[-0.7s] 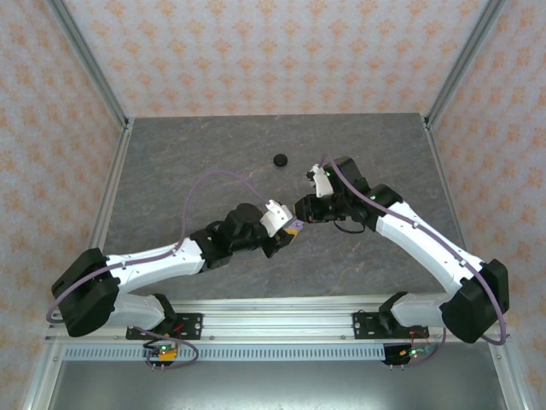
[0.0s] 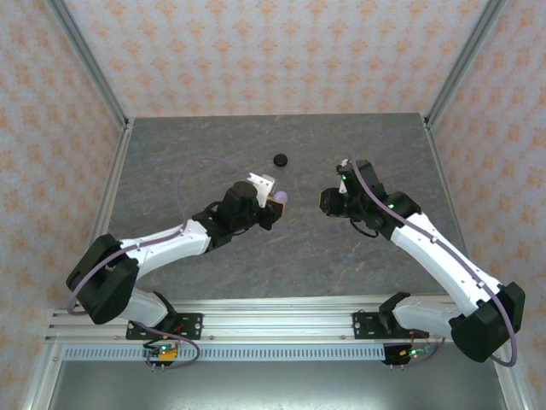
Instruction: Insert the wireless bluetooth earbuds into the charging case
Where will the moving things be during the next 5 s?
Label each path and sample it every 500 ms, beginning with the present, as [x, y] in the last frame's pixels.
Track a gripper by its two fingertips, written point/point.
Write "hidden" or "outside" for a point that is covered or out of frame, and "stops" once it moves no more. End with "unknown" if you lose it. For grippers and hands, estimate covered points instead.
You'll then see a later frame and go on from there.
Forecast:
robot's left gripper: [278, 203]/[282, 205] [270, 196]/[274, 196] [281, 192]/[286, 192] [280, 199]/[284, 199] [274, 201]/[286, 200] [250, 192]/[267, 192] [211, 180]/[231, 182] [177, 182]/[199, 183] [159, 191]/[187, 190] [167, 190]/[195, 190] [169, 192]/[197, 191]
robot's right gripper: [324, 199]/[330, 200] [344, 205]/[350, 207] [344, 207]/[351, 209] [343, 207]/[350, 209] [343, 207]/[350, 210] [358, 205]/[368, 207] [380, 191]/[392, 195] [395, 187]/[412, 196] [393, 187]/[412, 197] [388, 188]/[410, 198] [379, 189]/[402, 197]

